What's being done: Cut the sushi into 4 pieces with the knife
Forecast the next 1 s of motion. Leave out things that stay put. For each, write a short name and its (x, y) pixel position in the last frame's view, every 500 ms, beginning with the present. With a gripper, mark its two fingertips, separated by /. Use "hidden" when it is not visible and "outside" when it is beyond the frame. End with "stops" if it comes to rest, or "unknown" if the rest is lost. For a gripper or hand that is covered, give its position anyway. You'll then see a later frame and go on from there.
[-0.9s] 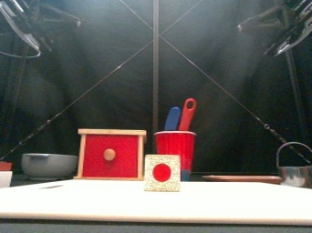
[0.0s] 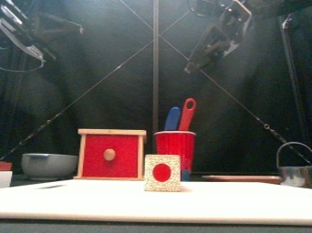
robot's right gripper: (194, 55)/(190, 68) (186, 82)/(181, 88) (187, 104)/(182, 106)

